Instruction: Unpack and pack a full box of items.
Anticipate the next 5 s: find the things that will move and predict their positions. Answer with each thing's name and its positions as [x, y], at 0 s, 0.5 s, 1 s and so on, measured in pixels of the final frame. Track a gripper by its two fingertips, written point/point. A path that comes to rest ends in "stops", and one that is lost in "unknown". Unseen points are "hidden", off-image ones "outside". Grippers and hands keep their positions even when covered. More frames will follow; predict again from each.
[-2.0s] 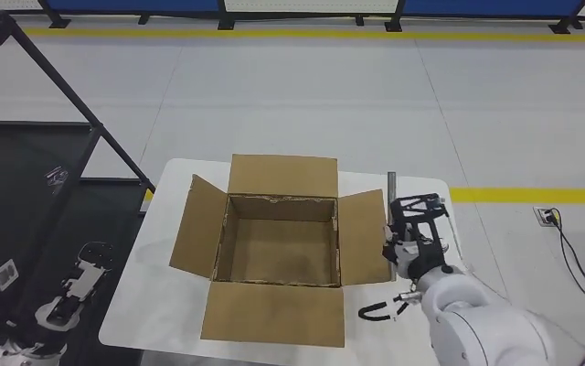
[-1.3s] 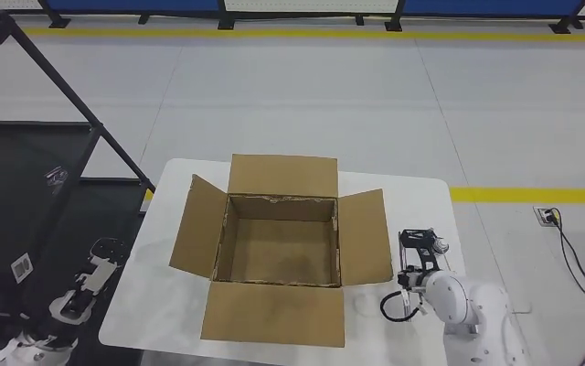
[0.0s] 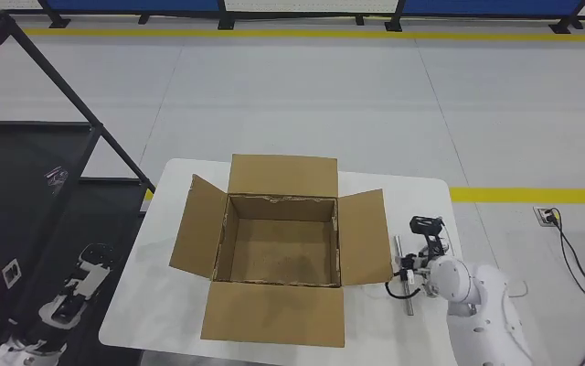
robot's left gripper: [106, 247]/[102, 270] [129, 301]/[157, 330] [140, 300]/[170, 329] [176, 281]/[212, 303] [188, 269]/[222, 289] [187, 267]/[222, 287] [189, 265]/[223, 285] [186, 263]/[221, 282] [182, 265]/[217, 284] [167, 275]/[200, 299] [162, 277]/[196, 304]
robot's right gripper: [393, 258]/[421, 261] [406, 228]/[446, 237] [403, 230]/[440, 233] [402, 234]/[439, 237] [382, 247]/[415, 245] [368, 282]/[400, 264] [352, 296]/[386, 270] [345, 277]/[381, 259] [355, 263]/[396, 250] [378, 284]/[430, 267] [371, 284]/[422, 265]

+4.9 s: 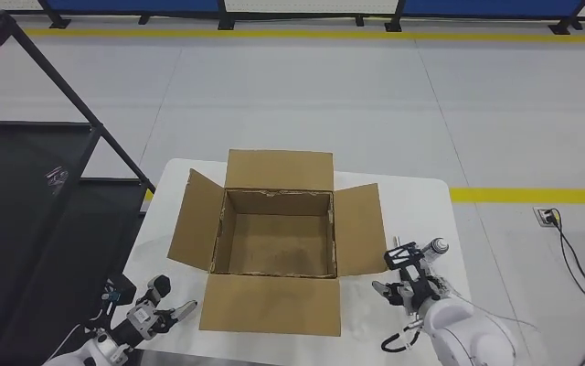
metal rod with black band: [404, 275] [404, 275] [404, 275] [404, 275] [407, 270] [417, 240] hidden hidden hidden hidden hidden
robot's right gripper: [371, 286]/[423, 266] [378, 274]/[415, 265] [390, 275]/[411, 271] [394, 273]/[406, 271] [396, 275]/[405, 274] [413, 242]/[414, 242] [360, 206]/[361, 205] [262, 224]/[263, 223] [273, 237]/[274, 236] [272, 250]/[283, 236] [260, 242]/[273, 226]

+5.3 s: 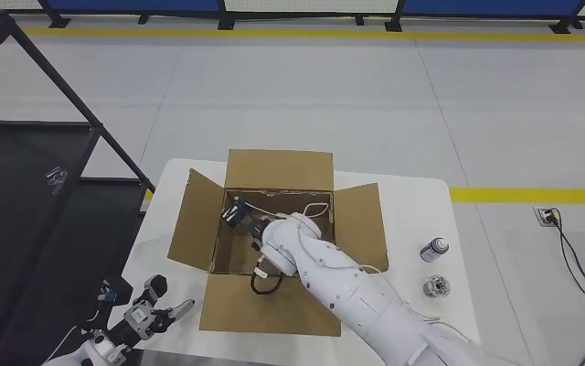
round metal part: [437, 286] [437, 286] [437, 286] [437, 286] [437, 282] [440, 274] [430, 261] [375, 248] hidden hidden [297, 236]
robot's right gripper: [252, 240]/[267, 222] [326, 254]/[376, 223] [423, 270]/[476, 276] [418, 285]/[468, 284] [426, 281]/[444, 280] [430, 271]/[449, 269] [420, 259]/[439, 255] [389, 237]/[410, 226] [287, 236]/[302, 221] [282, 240]/[296, 229] [280, 240]/[300, 225]

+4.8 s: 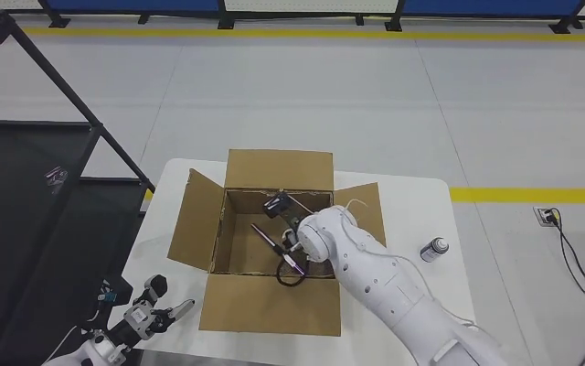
small spray can: [434, 249] [434, 249] [434, 249] [434, 249] hidden hidden hidden hidden hidden hidden [310, 246]
robot's left gripper: [159, 277]/[193, 303] [159, 277]/[193, 303] [159, 277]/[193, 303] [159, 277]/[193, 303] [159, 277]/[193, 303] [159, 277]/[193, 303] [159, 277]/[193, 303] [159, 277]/[193, 303] [159, 277]/[193, 303] [159, 277]/[193, 303] [143, 265]/[182, 294]
robot's right gripper: [282, 242]/[299, 229] [275, 237]/[311, 210] [393, 231]/[456, 227] [413, 242]/[463, 249] [428, 239]/[443, 240] [381, 219]/[400, 214] [293, 239]/[306, 227] [296, 245]/[310, 233] [293, 250]/[315, 232] [285, 251]/[323, 222] [287, 253]/[337, 223]

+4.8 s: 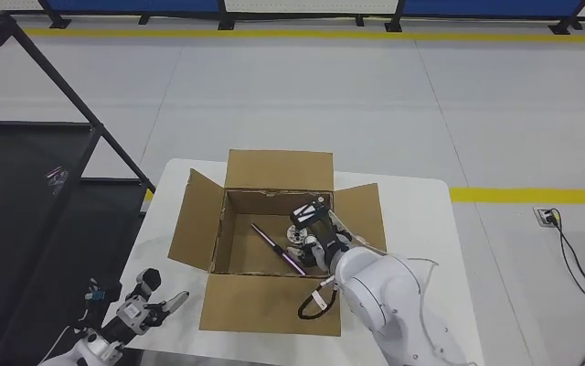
metal rod with black band: [278, 249] [278, 249] [278, 249] [278, 249] [277, 249] [276, 251] [275, 252] [274, 253] [274, 253] [272, 253] [267, 254]
robot's left gripper: [152, 270]/[188, 295] [147, 254]/[188, 290] [178, 238]/[218, 277] [210, 243]/[245, 286] [234, 246]/[266, 286] [230, 248]/[262, 288] [224, 246]/[256, 288] [184, 252]/[219, 293] [172, 296]/[193, 341] [210, 310]/[224, 361] [211, 308]/[224, 364]
robot's right gripper: [286, 253]/[336, 223] [314, 233]/[363, 220] [380, 224]/[390, 225] [373, 225]/[381, 229] [340, 237]/[344, 229] [298, 233]/[314, 226] [279, 231]/[305, 226] [273, 231]/[301, 227] [307, 211]/[326, 210] [323, 228]/[343, 231] [305, 248]/[325, 241]

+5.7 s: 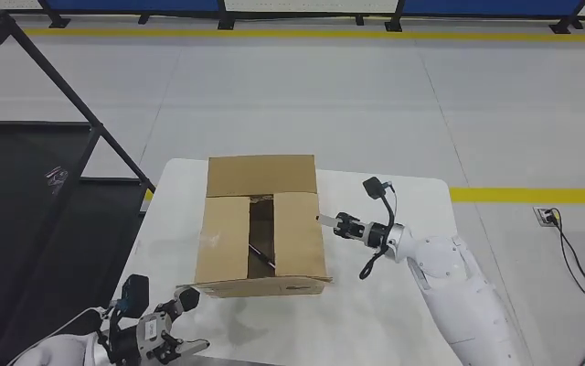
robot's left gripper: [195, 288]/[207, 347] [197, 274]/[214, 331] [208, 262]/[230, 311] [209, 260]/[232, 305] [211, 258]/[235, 303] [212, 256]/[236, 299] [207, 255]/[234, 294] [182, 261]/[210, 292] [169, 281]/[202, 302] [168, 269]/[203, 284] [169, 260]/[206, 273]
robot's right gripper: [317, 218]/[336, 221] [315, 178]/[327, 196] [311, 152]/[330, 177] [303, 152]/[315, 180] [320, 151]/[319, 174] [308, 171]/[311, 191] [296, 204]/[302, 218] [294, 215]/[302, 229] stops

